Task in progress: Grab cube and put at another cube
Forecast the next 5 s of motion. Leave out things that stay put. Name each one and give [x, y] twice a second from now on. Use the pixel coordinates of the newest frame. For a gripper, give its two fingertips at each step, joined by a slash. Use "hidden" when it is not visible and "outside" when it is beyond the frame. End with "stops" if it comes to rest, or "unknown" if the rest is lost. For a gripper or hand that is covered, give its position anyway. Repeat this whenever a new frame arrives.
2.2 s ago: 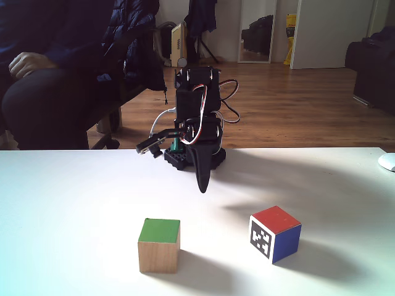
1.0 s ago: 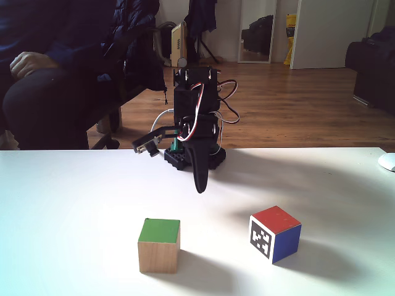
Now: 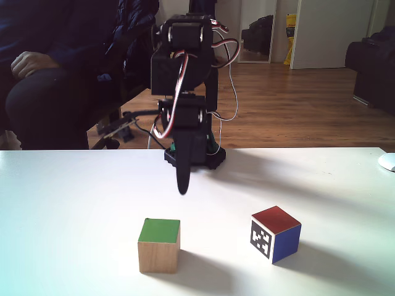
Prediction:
wooden cube with green top: [159, 245] [159, 245] [159, 245] [159, 244] [159, 244] [170, 228] [209, 198] [261, 168] [278, 192] [278, 196] [278, 201]
black robot gripper: [183, 194]/[183, 188] [165, 223]/[170, 204] [159, 247]/[166, 223] [154, 264]/[162, 237] [153, 261]/[161, 239] [166, 242]/[172, 223] [209, 210]/[208, 195] [266, 178]/[256, 168] [283, 205]/[272, 191] [283, 210]/[272, 195] [283, 215]/[272, 199]

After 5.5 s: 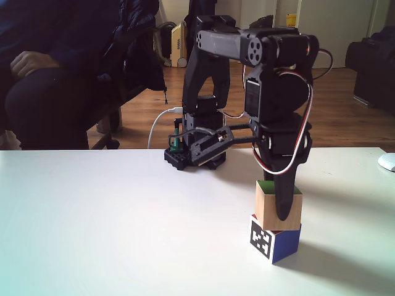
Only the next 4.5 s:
black robot gripper: [283, 220]/[272, 203] [287, 228]/[273, 204] [291, 236]/[274, 205] [289, 164]/[269, 155] [249, 119]/[233, 119] [217, 145]/[211, 141] [212, 173]/[209, 168] [205, 188]/[204, 184] stops

